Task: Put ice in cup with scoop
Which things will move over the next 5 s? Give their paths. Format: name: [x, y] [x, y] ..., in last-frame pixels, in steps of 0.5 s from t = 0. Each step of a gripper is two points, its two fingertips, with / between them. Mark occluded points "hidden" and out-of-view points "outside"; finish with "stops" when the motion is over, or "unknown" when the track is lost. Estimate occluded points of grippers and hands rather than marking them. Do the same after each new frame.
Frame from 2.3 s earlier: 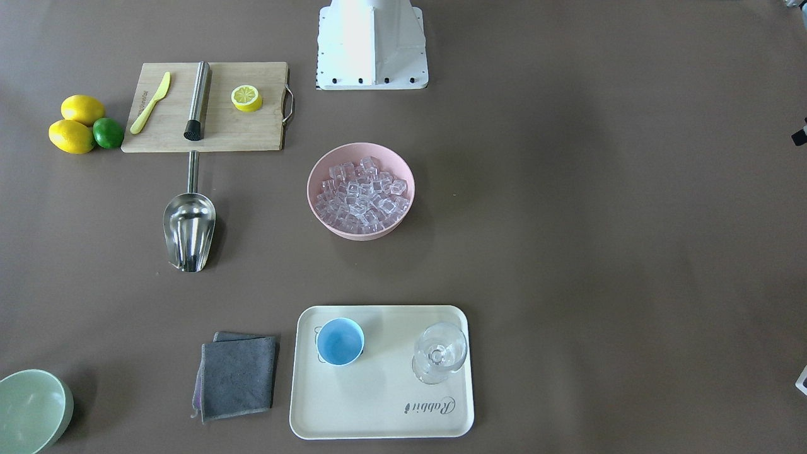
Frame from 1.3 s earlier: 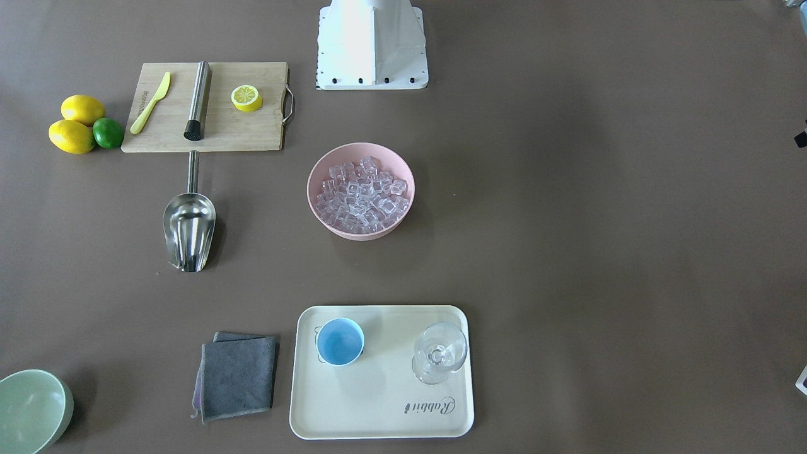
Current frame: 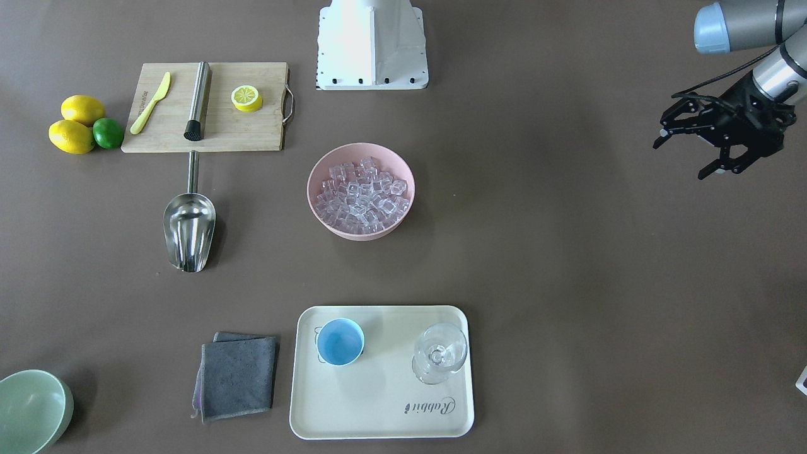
metal scoop: [190, 221] [190, 221] [190, 221] [190, 221] [190, 221] [190, 221] [190, 221] [190, 221] [189, 221] [182, 224] [174, 225]
robot's left gripper: [694, 174]/[653, 147] [617, 178]/[587, 142] [559, 168]/[540, 128] [532, 179]/[515, 140] [515, 193]/[499, 154] [483, 200]/[468, 161] [479, 207]/[466, 168] [479, 215]/[468, 177] [474, 222]/[465, 185] [469, 219]/[461, 181] [466, 217]/[458, 180]
robot's right gripper: outside [78, 184]/[22, 186] [174, 177]/[126, 178] [220, 169]/[177, 169] [221, 164]/[179, 166] [216, 161]/[174, 164] [215, 162]/[175, 165] [214, 163]/[177, 166] [209, 166]/[179, 168] [198, 168]/[188, 169] [189, 170]/[179, 170]

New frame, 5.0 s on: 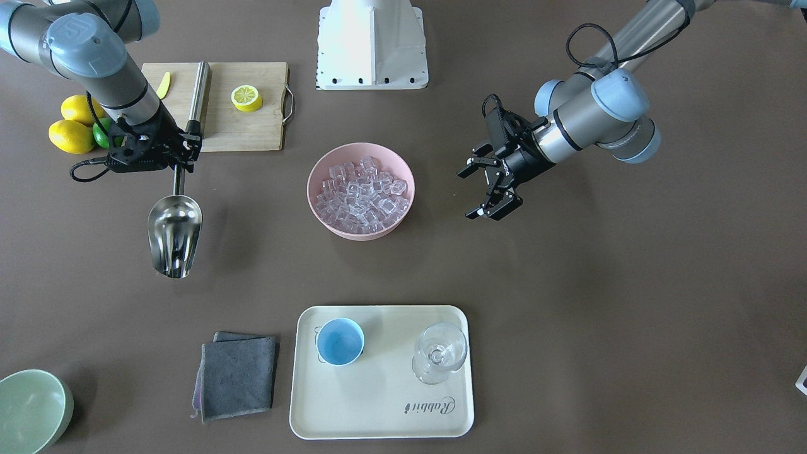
metal scoop: [175, 226] [163, 216] [150, 207] [174, 187] [222, 160] [266, 136] [291, 125] [302, 130] [311, 137] [320, 145] [331, 161]
robot's left gripper: [466, 217]/[459, 180] [451, 218]/[444, 181] [439, 216]/[434, 179] [425, 213]/[420, 177] stops
robot's right gripper: [191, 170]/[181, 170] [147, 163]/[135, 165] [127, 154]/[114, 157] [132, 116]/[119, 121] [160, 85]/[148, 90] [212, 70]/[203, 78] [237, 54]/[228, 61] [248, 68]/[239, 76] [261, 77]/[253, 85] [271, 88]/[263, 96] [280, 108]/[273, 116]

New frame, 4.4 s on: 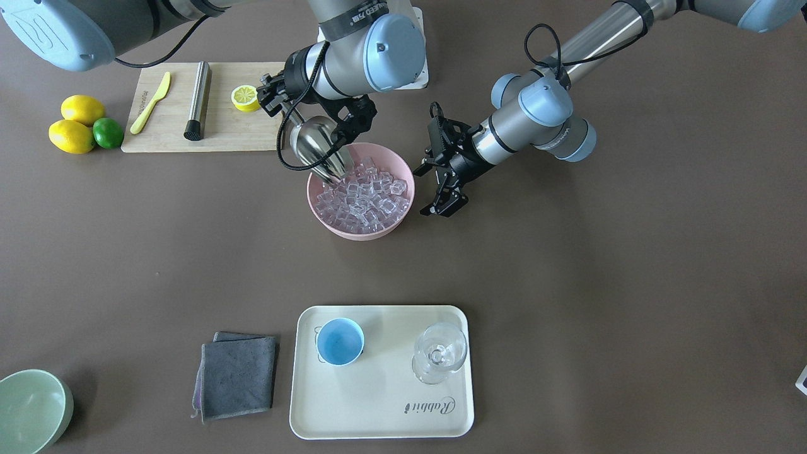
metal scoop: [318, 143] [329, 158] [334, 170] [332, 175] [331, 178] [333, 179] [335, 179] [336, 178] [337, 176] [340, 174] [343, 171]
heap of clear ice cubes: [362, 193] [365, 195] [367, 196] [366, 195] [366, 193] [368, 191] [369, 188] [370, 186] [371, 183] [373, 180] [376, 175]
robot's right gripper: [269, 86]/[262, 93] [278, 104]/[271, 112] [283, 129]/[277, 137] [275, 142]/[269, 150] [267, 148]/[263, 156] [271, 154]/[266, 162] [274, 158]/[270, 166] [275, 160]/[271, 168] [276, 163]/[273, 171] [281, 166]/[278, 174] [284, 161]/[281, 170]

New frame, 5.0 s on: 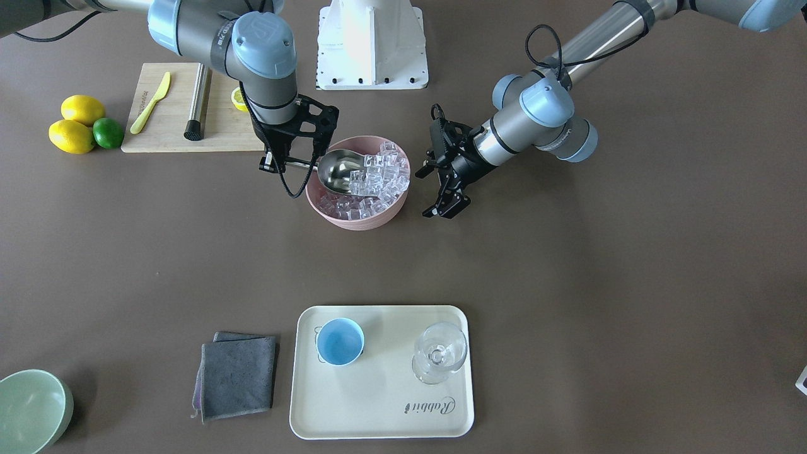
metal scoop: [343, 172] [345, 166] [346, 160] [348, 154] [346, 152] [343, 153] [337, 162] [332, 170] [326, 180] [311, 192] [299, 214]
heap of clear ice cubes: [376, 175] [376, 168] [377, 162] [377, 155] [373, 154] [368, 154] [359, 163] [350, 172] [339, 184] [323, 199] [309, 223]
robot's left gripper: [424, 216]/[417, 181] [424, 216]/[418, 181] [424, 216]/[418, 181] [426, 217]/[419, 181] [427, 217]/[420, 182] [431, 218]/[423, 182] [435, 220]/[427, 183] [445, 220]/[435, 184] [460, 220]/[450, 183] [467, 221]/[456, 182] [495, 232]/[481, 193]
robot's right gripper: [284, 162]/[281, 170] [285, 157]/[282, 165] [285, 152]/[283, 160] [286, 146]/[284, 155] [288, 146]/[286, 154] [283, 150]/[281, 159] [275, 156]/[272, 165] [271, 165]/[267, 174] [275, 172]/[270, 181] [260, 171]/[254, 180] [249, 157]/[240, 165]

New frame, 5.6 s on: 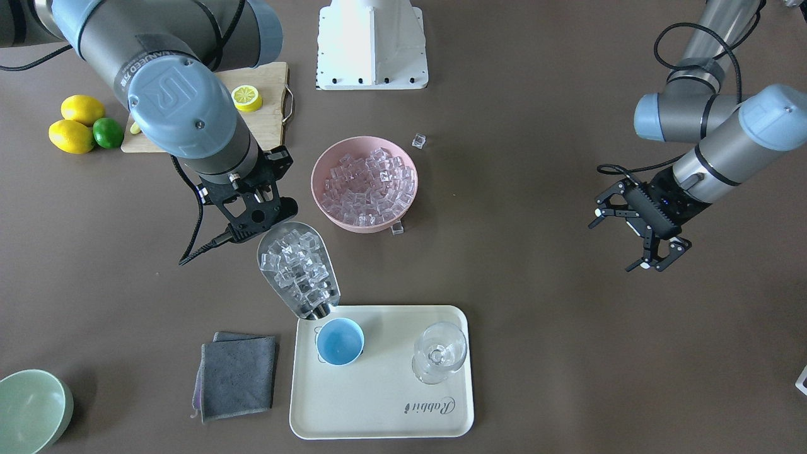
metal scoop: [293, 259] [301, 267] [310, 275] [317, 278] [320, 274] [322, 270] [324, 266] [326, 265] [327, 264] [316, 261] [248, 244]
heap of clear ice cubes: [298, 269] [307, 277] [315, 285] [322, 291] [325, 293] [329, 302] [334, 313] [338, 325] [341, 338] [343, 349] [343, 349]
robot's left gripper: [623, 266]/[590, 227] [746, 251]/[697, 223] outside/[795, 192] outside outside outside outside stops
robot's right gripper: [265, 187]/[254, 193] [282, 205]/[270, 210] [294, 203]/[281, 206] [307, 194]/[295, 196] [311, 187]/[299, 189] [319, 182]/[307, 184] [320, 181]/[308, 184] [320, 181]/[308, 183] [322, 180]/[310, 182] [322, 179]/[310, 182] [300, 171]/[288, 174]

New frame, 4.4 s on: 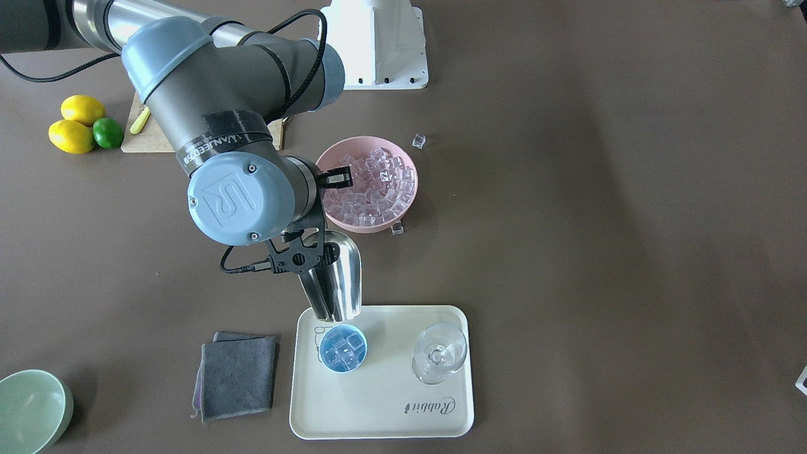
metal scoop: [328, 264] [259, 247] [191, 230] [126, 215] [130, 224] [140, 228] [156, 225] [173, 221] [182, 219] [188, 218] [188, 222]
robot's right gripper: [322, 180]/[310, 182] [309, 173]/[297, 176] [223, 160]/[210, 163] [142, 139]/[128, 141] [144, 155]/[132, 155] [168, 165]/[156, 165] [174, 160]/[163, 160] [190, 161]/[180, 161] [203, 157]/[193, 157] [205, 159]/[195, 159] [208, 167]/[196, 167]

